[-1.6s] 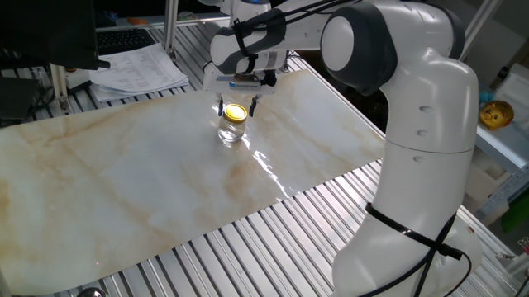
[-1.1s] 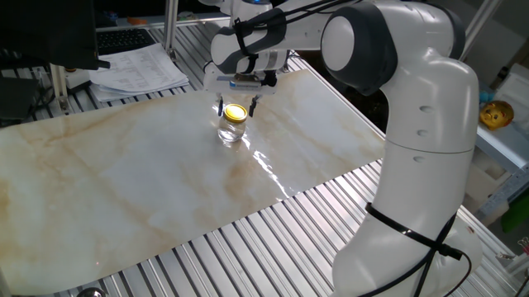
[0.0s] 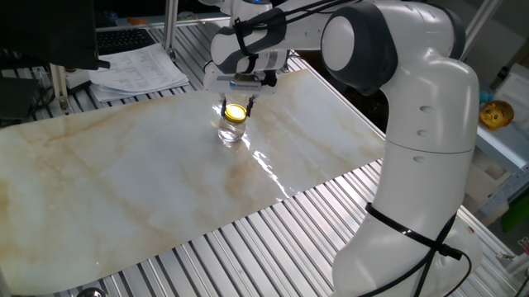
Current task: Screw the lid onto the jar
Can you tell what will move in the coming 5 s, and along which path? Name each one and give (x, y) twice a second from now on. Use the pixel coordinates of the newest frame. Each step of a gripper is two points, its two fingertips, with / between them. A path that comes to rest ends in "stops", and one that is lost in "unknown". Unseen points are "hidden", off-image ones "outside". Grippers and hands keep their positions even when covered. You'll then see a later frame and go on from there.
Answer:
gripper: (249, 116)/(222, 115) (246, 116)/(225, 114) (246, 116)/(225, 113) (246, 118)/(226, 112) (245, 119)/(226, 111) (243, 120)/(227, 109) (241, 121)/(229, 108) (241, 121)/(229, 108) (241, 121)/(229, 108) (243, 122)/(226, 106) (244, 118)/(223, 104)

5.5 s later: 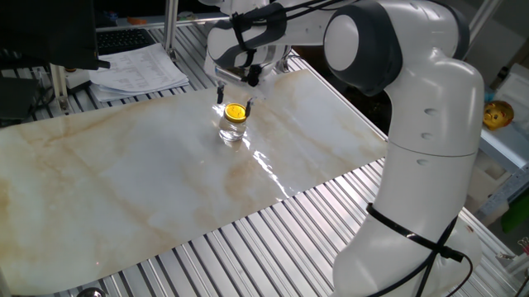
gripper: (246, 115)/(221, 104) (247, 112)/(220, 105) (247, 110)/(219, 107) (247, 108)/(219, 108) (247, 106)/(221, 110) (248, 105)/(224, 112) (248, 108)/(227, 118) stops

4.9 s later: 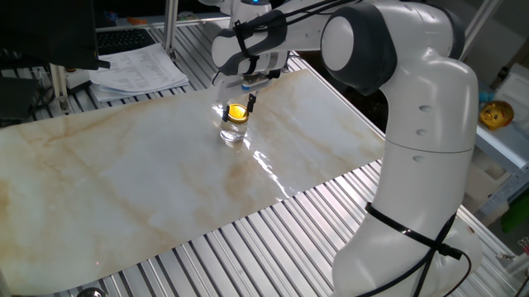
gripper: (248, 112)/(227, 120) (248, 112)/(227, 120) (248, 112)/(227, 120) (246, 113)/(229, 118) (247, 114)/(228, 117) (247, 115)/(227, 116) (248, 116)/(227, 115) (247, 118)/(227, 113) (247, 118)/(227, 111) stops

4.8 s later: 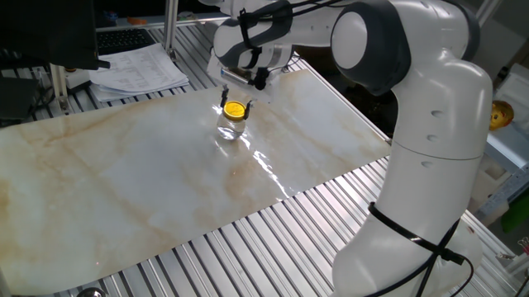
gripper: (243, 117)/(225, 108) (243, 118)/(224, 110) (242, 121)/(222, 114) (241, 121)/(221, 115) (241, 122)/(220, 116) (240, 123)/(220, 117) (240, 123)/(219, 117) (240, 123)/(219, 117) (243, 123)/(216, 115) (239, 117)/(211, 110) (243, 111)/(214, 107)

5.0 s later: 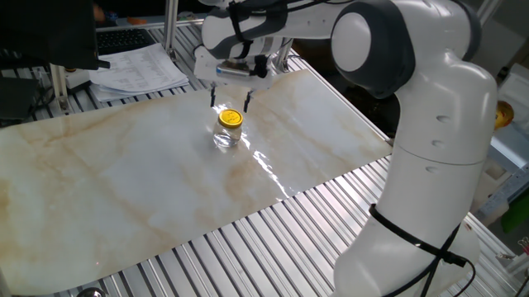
gripper: (243, 111)/(215, 107) (247, 108)/(218, 105) (254, 102)/(224, 102) (256, 101)/(227, 104) (258, 99)/(230, 105) stops

